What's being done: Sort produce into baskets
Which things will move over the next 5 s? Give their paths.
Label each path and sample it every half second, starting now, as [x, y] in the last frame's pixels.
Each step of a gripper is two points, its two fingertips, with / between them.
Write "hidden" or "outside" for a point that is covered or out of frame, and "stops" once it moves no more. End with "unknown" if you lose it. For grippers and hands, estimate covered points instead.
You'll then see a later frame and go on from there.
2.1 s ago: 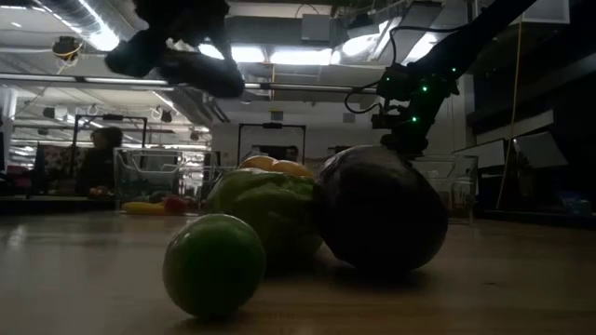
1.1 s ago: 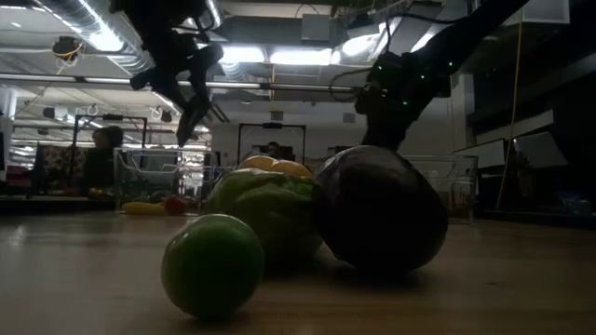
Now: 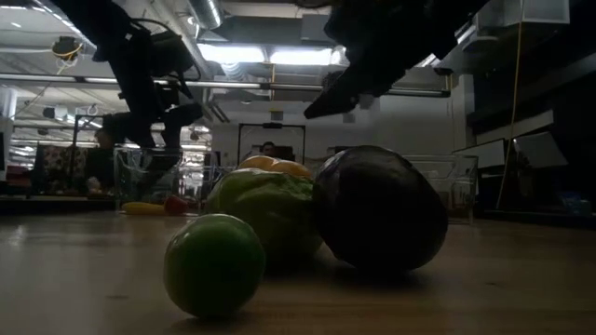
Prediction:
dark green cucumber: [152, 173] [154, 177] [154, 178] [151, 183] [155, 193] [157, 199] stops
robot's left gripper: [159, 158]/[177, 158] [158, 165]/[175, 166] [158, 166]/[175, 166] [153, 166]/[173, 166] [149, 166]/[173, 166] [152, 157]/[175, 155] [161, 133]/[183, 125] stops
robot's right gripper: [328, 98]/[308, 117] [325, 80]/[302, 103] [325, 80]/[302, 103] [325, 80]/[302, 103] [325, 80]/[302, 103] [327, 83]/[304, 105] [318, 109]/[300, 112] [303, 126]/[284, 126] [300, 191]/[274, 185] [292, 213]/[266, 204] [285, 223]/[268, 215]

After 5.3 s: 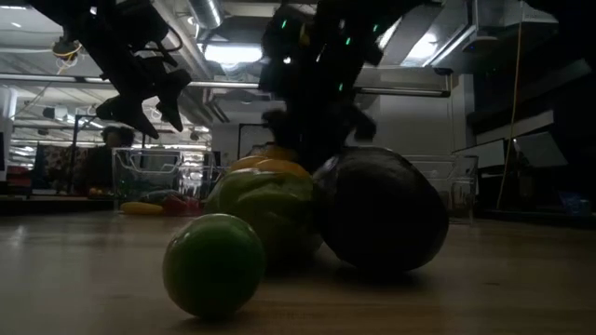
small orange fruit: [276, 159] [321, 95] [379, 92] [410, 152] hidden hidden hidden hidden [457, 208] stops
robot's left gripper: [159, 138]/[181, 131] [159, 137]/[181, 131] [159, 137]/[181, 131] [159, 137]/[181, 131] [159, 137]/[181, 131] [159, 137]/[181, 131] [159, 137]/[181, 131] [178, 123]/[197, 113] [226, 74]/[236, 49] [255, 56]/[265, 10] [285, 46]/outside
robot's right gripper: [292, 184]/[276, 179] [336, 92]/[324, 89] [386, 100]/[382, 101] [405, 169]/[404, 169] [414, 196]/[413, 193] [412, 198]/[411, 195] [418, 200]/[418, 193] stops

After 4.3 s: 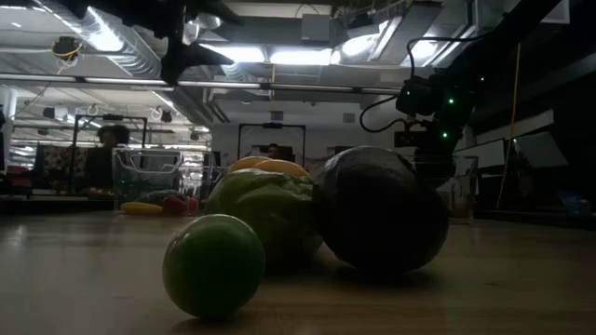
green lettuce head: [266, 219] [266, 219] [266, 219] [269, 219] [277, 219] [278, 219] [278, 219] [268, 151] [256, 74] [236, 83] [200, 129]
dark purple eggplant: [381, 209] [381, 209] [381, 209] [386, 210] [398, 210] [393, 210] stops
robot's left gripper: [234, 61]/[242, 25] [283, 46]/outside [270, 77]/[326, 2] [235, 179]/[302, 131] [235, 220]/[305, 182] [225, 254]/[295, 230] [230, 252]/[287, 232] [213, 190]/[261, 162] [223, 81]/[255, 54] [215, 93]/[237, 85] [177, 137]/[197, 138]

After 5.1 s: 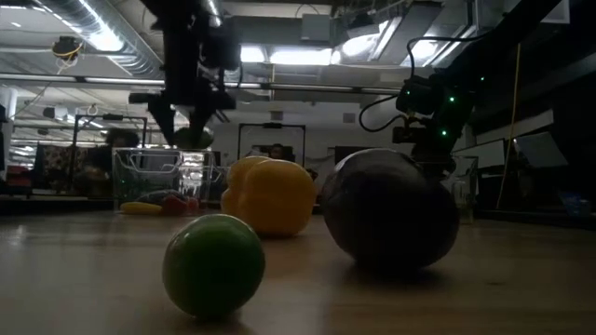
green lettuce head: [192, 139] [186, 170] [188, 173] [189, 173] [189, 172] [190, 172] [188, 181] [187, 191] [188, 194] [188, 196] [192, 198]
robot's left gripper: [174, 146]/[194, 148] [166, 179]/[186, 180] [171, 181]/[191, 181] [172, 180]/[190, 182] [170, 179]/[188, 182] [171, 180]/[190, 182] [163, 186]/[182, 189] [167, 194]/[186, 198] [167, 194]/[186, 198] [160, 193]/[189, 199] [194, 151]/[223, 148]

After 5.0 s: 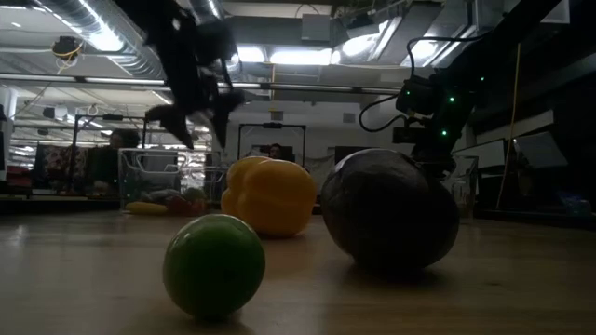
green lime: [214, 266] [214, 266] [210, 266] [212, 266] [212, 266] [214, 265] [216, 265] [227, 259] [280, 225] [305, 128] [253, 16]
robot's left gripper: [194, 151]/[223, 148] [229, 103]/[253, 78] [266, 47]/outside [283, 110]/outside [250, 185]/[214, 75] [267, 231]/[195, 182] [238, 274]/[171, 281] [228, 276]/[201, 273] [278, 245]/[277, 233] [325, 100]/[333, 61] [244, 45]/[248, 32]
robot's right gripper: [411, 198]/[410, 193] [411, 198]/[410, 193] [411, 198]/[410, 193] [411, 198]/[410, 193] [411, 198]/[410, 193] [411, 198]/[410, 193] [411, 198]/[410, 193] [408, 189]/[407, 185] [400, 148]/[398, 149] [368, 93]/[359, 99] [374, 56]/[352, 68]

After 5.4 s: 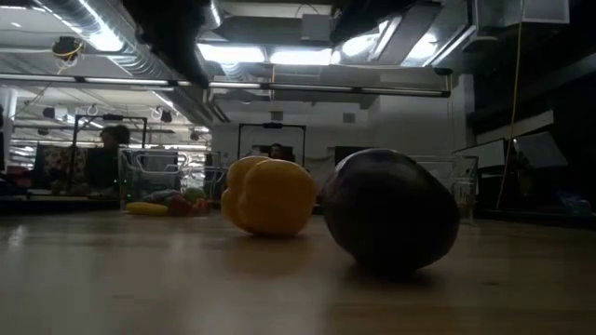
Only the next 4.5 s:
yellow bell pepper: [269, 196] [269, 196] [269, 196] [269, 196] [269, 196] [269, 196] [269, 196] [259, 187] [247, 177] [239, 188]
robot's left gripper: [197, 82]/[202, 84] [169, 127]/[178, 131] [165, 142]/[183, 144] [209, 132]/[226, 126] [231, 107]/[247, 85] [233, 144]/[255, 114] [201, 202]/[229, 179] [183, 212]/[214, 195] [172, 216]/[204, 202] [146, 224]/[176, 216]
robot's right gripper: [361, 24]/[336, 43] [369, 49]/[337, 70] [375, 107]/[342, 119] [373, 114]/[342, 123] [348, 167]/[330, 159] [338, 214]/[325, 196] [315, 219]/[308, 198] [299, 203]/[296, 185] [268, 165]/[269, 153] [262, 155]/[263, 145]

